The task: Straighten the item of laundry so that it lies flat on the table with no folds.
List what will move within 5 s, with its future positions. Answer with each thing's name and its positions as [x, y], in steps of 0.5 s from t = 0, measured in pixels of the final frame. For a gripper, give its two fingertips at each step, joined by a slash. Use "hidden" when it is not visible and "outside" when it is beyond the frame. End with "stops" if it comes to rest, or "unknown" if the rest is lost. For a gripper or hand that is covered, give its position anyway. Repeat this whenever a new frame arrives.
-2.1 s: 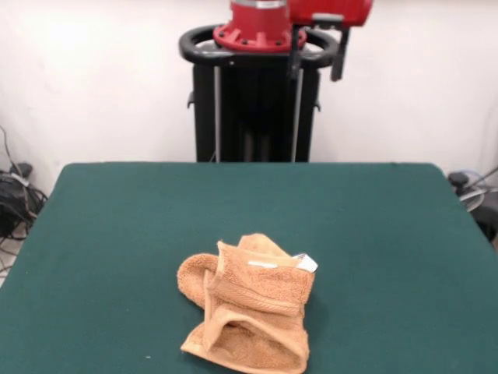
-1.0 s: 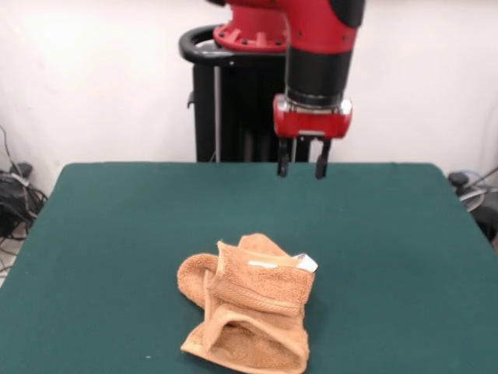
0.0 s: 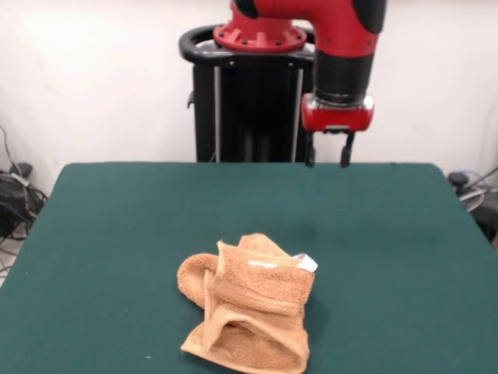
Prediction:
gripper: [343, 163]/[320, 163] [359, 145]/[335, 146] [347, 159]/[323, 159] [337, 184]/[313, 184] [336, 205]/[311, 205] [337, 221]/[309, 221] [338, 245]/[306, 245] [339, 256]/[306, 256] [356, 267]/[323, 267] [387, 240]/[357, 241] [383, 188]/[354, 189]

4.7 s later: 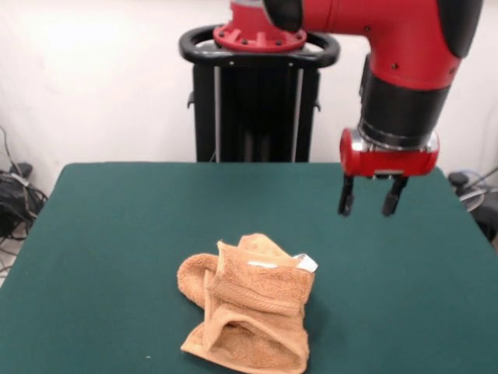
gripper: [385, 210]/[356, 211] [383, 183]/[353, 184] [348, 183]/[317, 183] [303, 186]/[272, 184] [297, 187]/[266, 185] [296, 198]/[267, 196] [283, 208]/[255, 206] [266, 216]/[239, 214] [268, 217]/[242, 215] [287, 207]/[259, 205] [295, 193]/[266, 191]

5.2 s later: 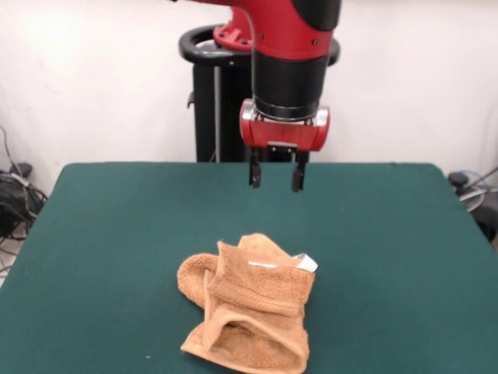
gripper: [295, 187]/[266, 185] [288, 182]/[260, 180] [288, 165]/[261, 164] [284, 167]/[256, 165] [264, 185]/[236, 183] [255, 192]/[226, 190] [251, 192]/[222, 189] [251, 175]/[221, 172] [249, 162]/[219, 160] [254, 157]/[224, 154] [259, 150]/[230, 148]

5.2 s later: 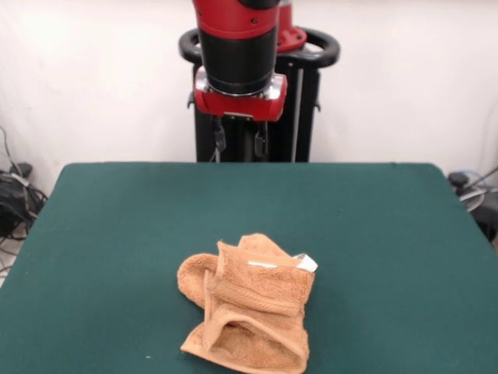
gripper: [258, 151]/[230, 149] [260, 147]/[234, 144] [256, 169]/[229, 166] [249, 199]/[221, 196] [242, 228]/[211, 225] [232, 249]/[200, 245] [241, 256]/[208, 253] [254, 278]/[221, 275] [256, 289]/[223, 286] [254, 293]/[222, 290] [249, 281]/[215, 278]

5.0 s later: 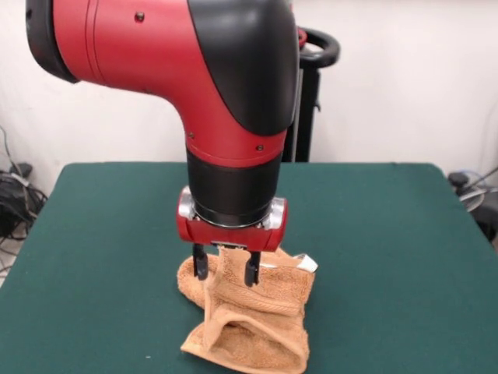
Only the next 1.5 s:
gripper: [249, 281]/[215, 278] [242, 290]/[208, 287] [243, 311]/[210, 307] [240, 333]/[206, 329]

